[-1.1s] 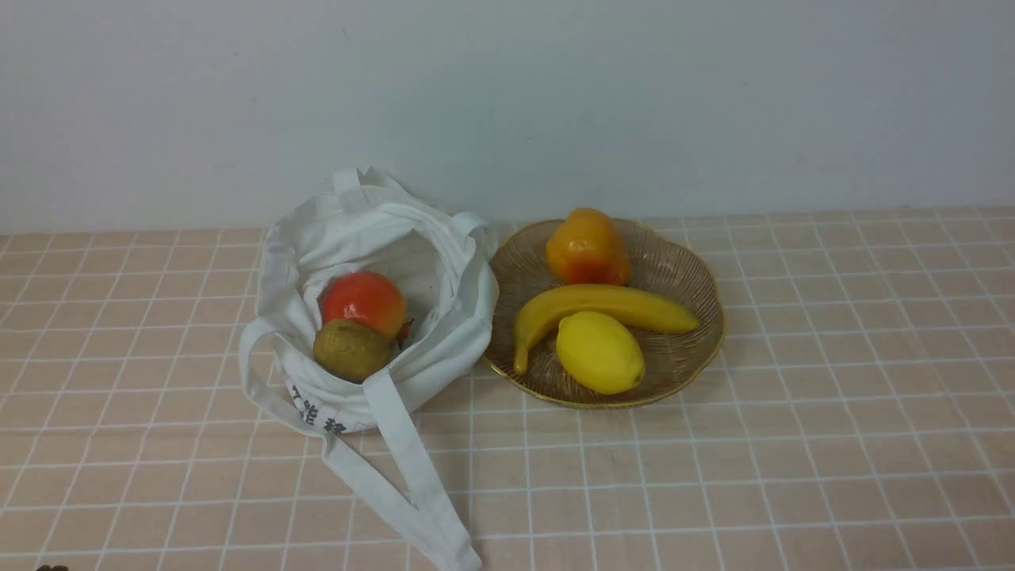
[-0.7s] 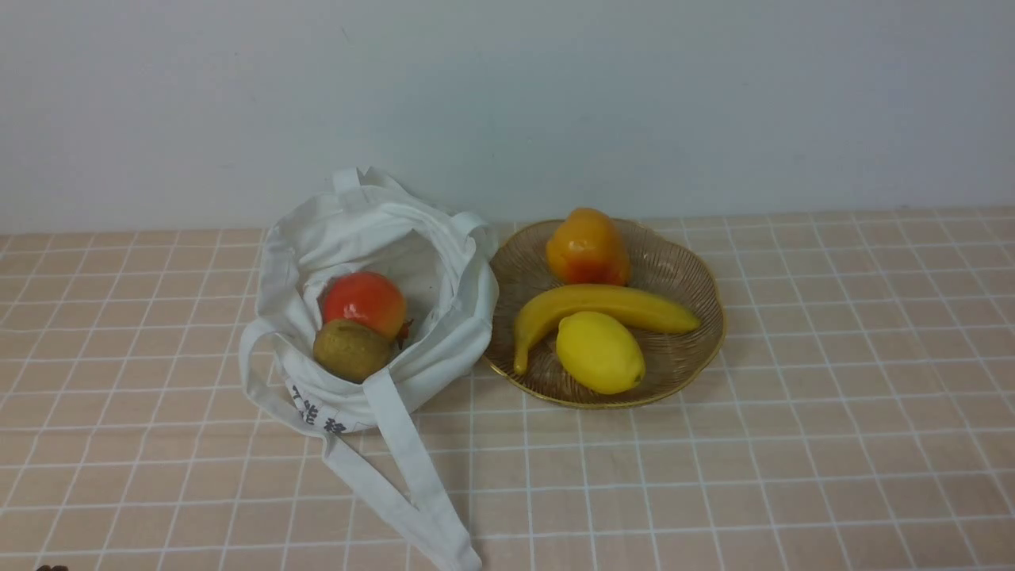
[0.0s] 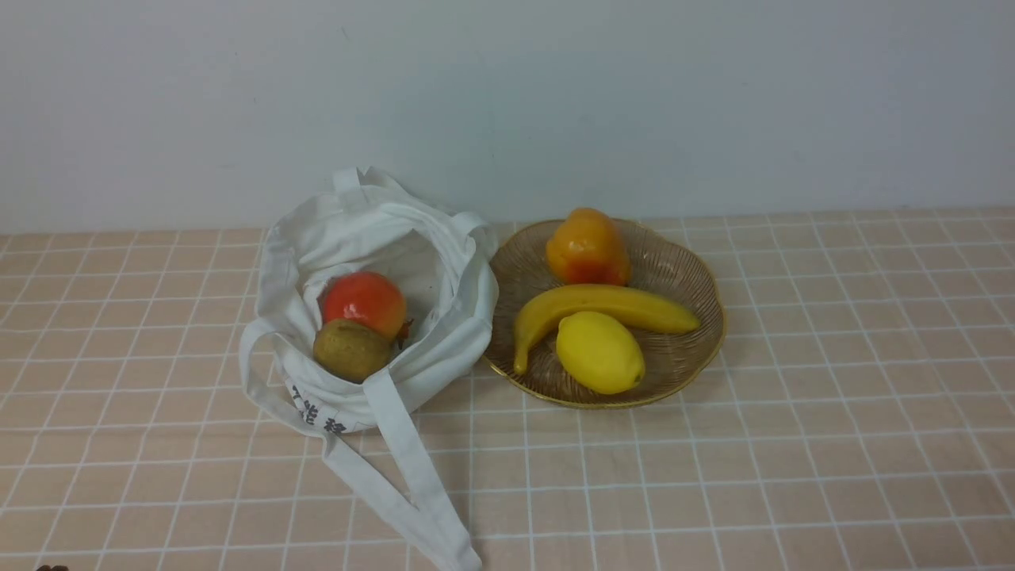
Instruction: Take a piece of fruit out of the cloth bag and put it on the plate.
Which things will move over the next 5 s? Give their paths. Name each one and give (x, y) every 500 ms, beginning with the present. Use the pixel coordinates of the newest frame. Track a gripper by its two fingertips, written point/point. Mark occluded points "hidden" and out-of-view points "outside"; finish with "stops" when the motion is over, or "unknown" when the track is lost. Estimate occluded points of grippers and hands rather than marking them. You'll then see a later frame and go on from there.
brown kiwi: (350, 349) (350, 349) (350, 349) (350, 349) (350, 349) (350, 349) (349, 356) (355, 335) (368, 291) (457, 236) (631, 314)
robot's left gripper: outside outside outside (110, 488)/(110, 488) (175, 428)/(175, 428) (320, 322)/(360, 327) (315, 349)/(376, 365) (335, 360)/(362, 367) (320, 286)/(349, 294) (466, 222)/(497, 229) (597, 296)/(626, 304)

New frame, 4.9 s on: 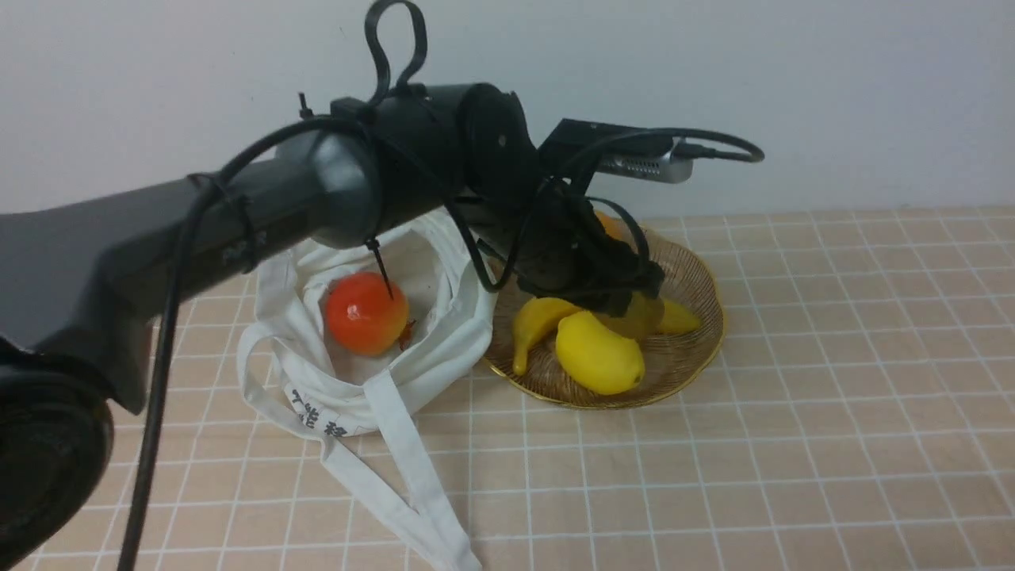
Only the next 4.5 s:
brown kiwi: (626, 309) (661, 341) (669, 322) stops
robot's left gripper: (593, 295)/(622, 303) (596, 282)/(663, 294) (522, 288)/(525, 289) (297, 333)/(297, 333) (147, 543)/(147, 543) outside (63, 524)/(63, 524) outside stops

